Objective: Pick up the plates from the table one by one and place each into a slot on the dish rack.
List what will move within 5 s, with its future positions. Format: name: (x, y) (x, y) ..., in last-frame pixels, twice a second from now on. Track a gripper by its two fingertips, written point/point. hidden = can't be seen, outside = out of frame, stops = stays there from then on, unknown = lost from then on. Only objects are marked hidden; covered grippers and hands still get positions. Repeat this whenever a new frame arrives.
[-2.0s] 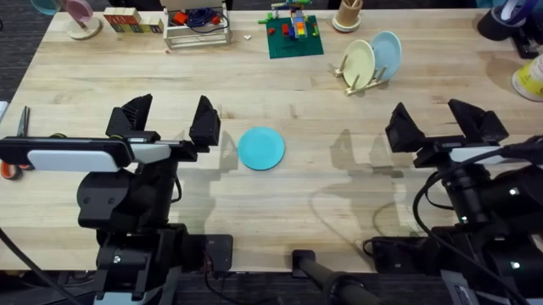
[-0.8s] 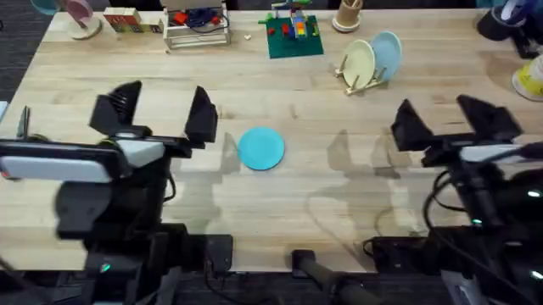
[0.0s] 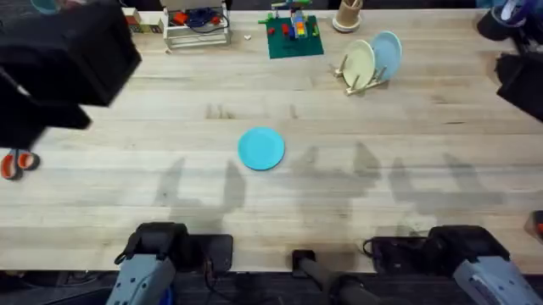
robot's left gripper: outside (44, 10)/(136, 14) (95, 36)/(168, 36) (145, 45)/(145, 45) (187, 46)/(187, 46) (229, 83)/(229, 83) (246, 115)/(246, 115) (248, 125)/(249, 125) (248, 144)/(248, 144) (242, 147)/(242, 147) (242, 147)/(242, 147)
robot's right gripper: (510, 57)/outside (479, 63)/outside (468, 61)/(538, 54) stops

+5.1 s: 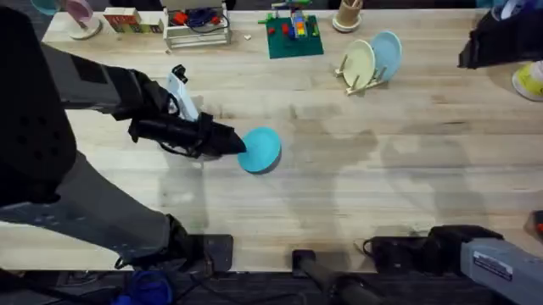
robot's right gripper: (468, 60)/(538, 54) (430, 65)/(481, 70) (366, 93)/(403, 106) (324, 105)/(359, 117) (288, 114)/(322, 122) (264, 131)/(297, 137) (249, 139)/(283, 143) (246, 138)/(280, 142) (247, 141)/(279, 146) (262, 141)/(262, 141) (270, 144)/(270, 144)

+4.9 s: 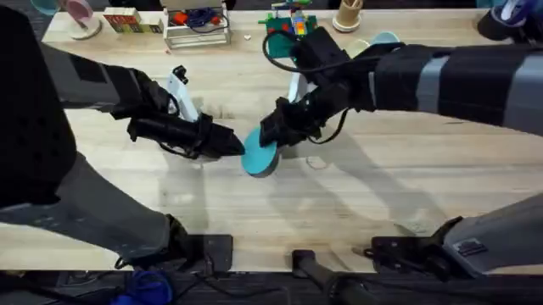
teal plate: (259, 150) (295, 150) (337, 97) (382, 52) (411, 30) (431, 23) (441, 14) (449, 6) (440, 6) (440, 4) (433, 7)
robot's left gripper: (241, 149)/(242, 149) (221, 130)/(221, 130) (167, 94)/(167, 94) (138, 82)/(138, 82) (93, 75)/(156, 73) stops
robot's right gripper: (266, 144)/(266, 144) (300, 143)/(300, 143) (341, 87)/(341, 87) (393, 32)/(393, 31) (418, 16)/(418, 16) (437, 9)/(438, 9) outside outside outside outside outside

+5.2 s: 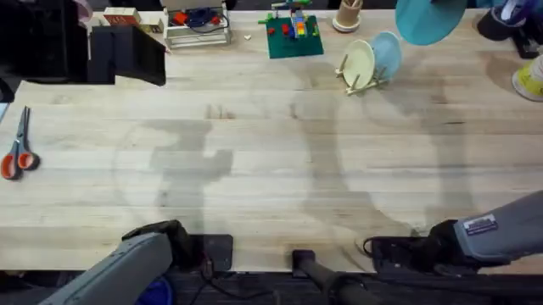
teal plate: (431, 8) (422, 9) (407, 20) (398, 26) (393, 32) (389, 38) (389, 40) (386, 44) (386, 44) (385, 46) (377, 58)
robot's right gripper: outside outside (412, 12)/(412, 12) (403, 19)/(403, 19) (396, 21)/(396, 21) (394, 31)/(394, 31) (394, 31)/(394, 31) (391, 36)/(391, 36) stops

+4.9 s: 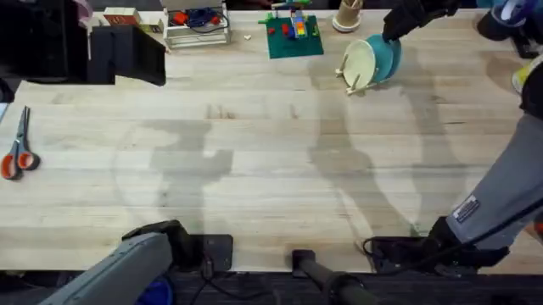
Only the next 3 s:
robot's right gripper: (388, 38)/(393, 37) (387, 39)/(391, 38) (388, 38)/(396, 35) (395, 18)/(433, 8) (414, 27)/(456, 15) (440, 29)/(489, 15) (443, 71)/(494, 53)

